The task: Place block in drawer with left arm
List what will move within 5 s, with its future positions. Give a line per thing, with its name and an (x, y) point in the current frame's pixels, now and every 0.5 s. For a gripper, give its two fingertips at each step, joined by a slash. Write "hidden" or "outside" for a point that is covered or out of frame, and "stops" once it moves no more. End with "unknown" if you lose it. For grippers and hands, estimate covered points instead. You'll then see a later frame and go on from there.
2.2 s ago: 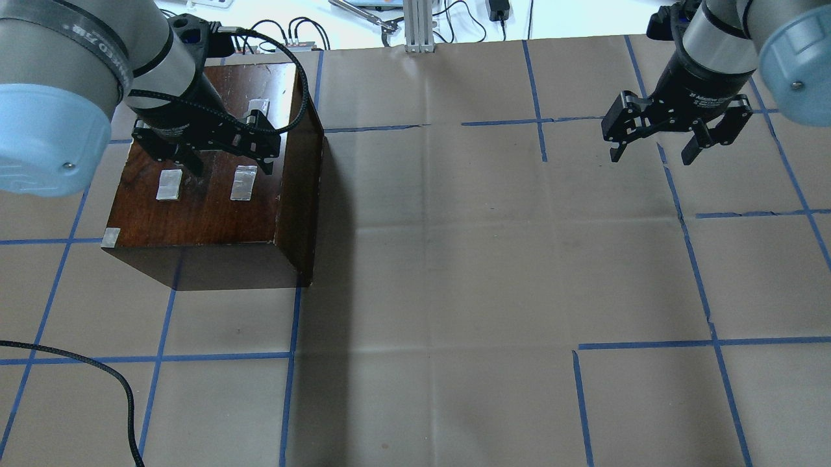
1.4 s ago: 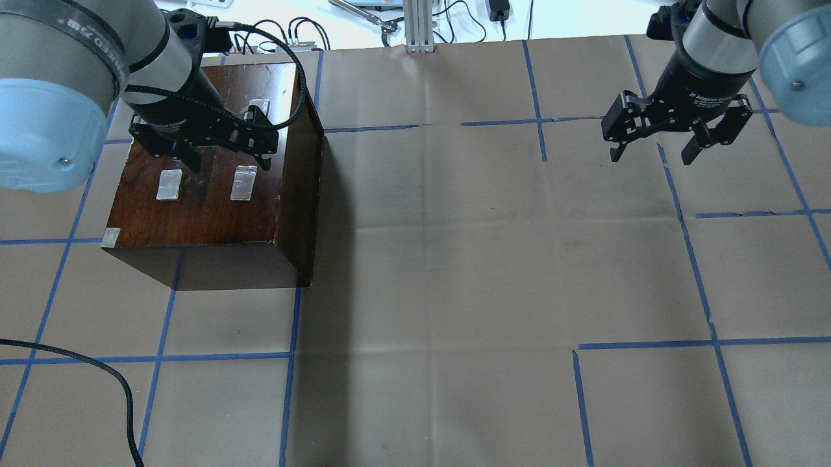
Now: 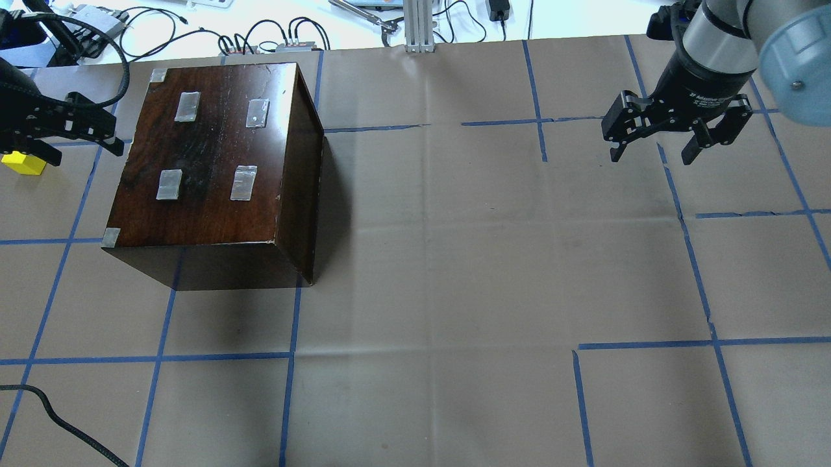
robot's left gripper: (57, 161)/(117, 152) (22, 173)/(73, 163) (24, 180)/(68, 166) (45, 190)/(84, 175) (64, 195)/(99, 183) (81, 191)/(115, 182) (93, 190)/(127, 182) (99, 192)/(132, 184) (104, 192)/(137, 184) (100, 192)/(133, 184) (90, 187)/(124, 180)

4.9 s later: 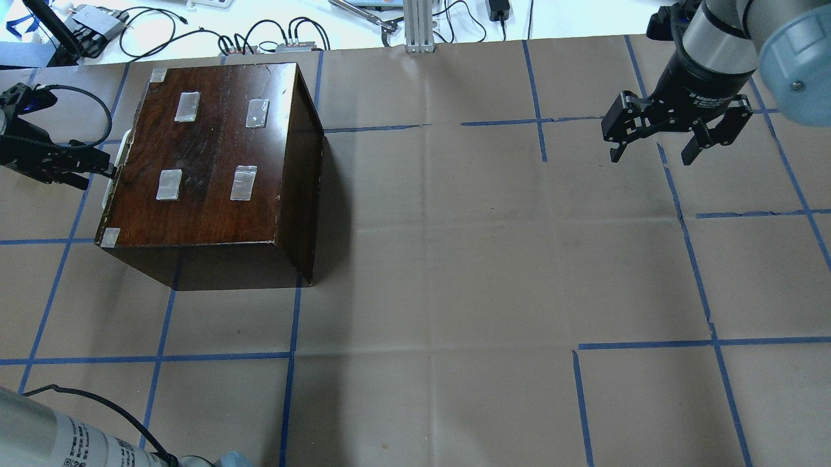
wooden drawer: (197, 175) (191, 175) (186, 175) (181, 175) (168, 175) (157, 176) (151, 177) (144, 178) (135, 178) stops
robot's left gripper: (92, 187)/(126, 180) (86, 187)/(120, 180) (78, 178)/(112, 171) (76, 180)/(111, 174) (59, 189)/(94, 182) (49, 189)/(85, 182) (42, 188)/(79, 180) (33, 191)/(71, 184) (17, 187)/(55, 180) (3, 178)/(42, 172) outside/(22, 157)

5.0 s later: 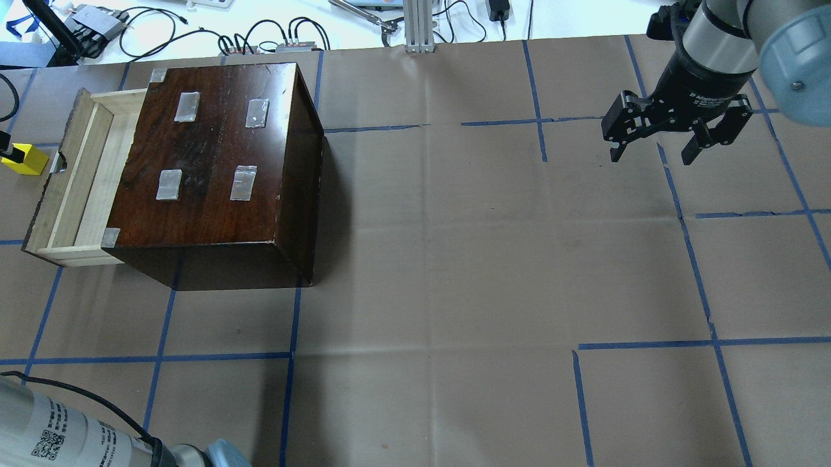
yellow block: (25, 158) (25, 158) (25, 158) (25, 158) (25, 158) (25, 158) (22, 157) (8, 147) (0, 141) hidden (7, 166)
robot's left gripper: outside/(21, 157) outside outside outside outside/(18, 145) (8, 162)/(38, 159) (21, 167)/(43, 165) (1, 154)/(20, 153) outside outside outside/(5, 185)

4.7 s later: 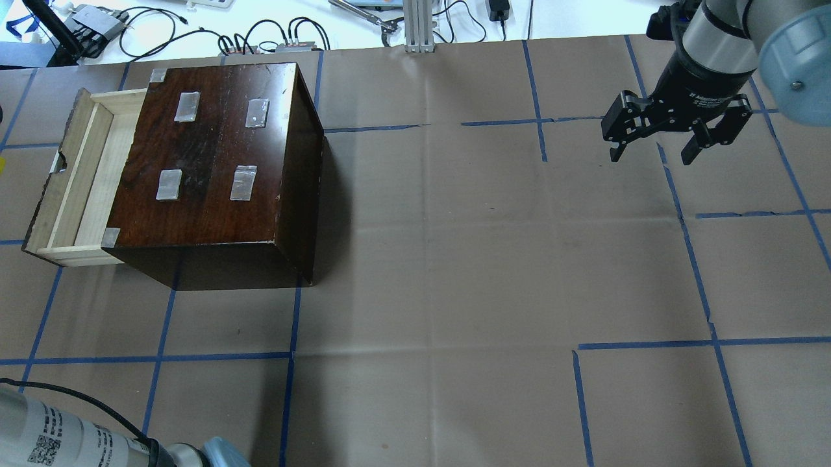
yellow block: (0, 163) (13, 168) (51, 160) (82, 159) (96, 169) (106, 189) stops
robot's left gripper: outside outside/(25, 178) (48, 166)/(79, 164) (76, 167)/(106, 165) (91, 182)/(120, 180) (85, 172)/(126, 169) (45, 144)/(99, 141) (36, 141)/(95, 133) (80, 138)/(145, 124) (156, 146)/(223, 131) (202, 171)/(271, 162)

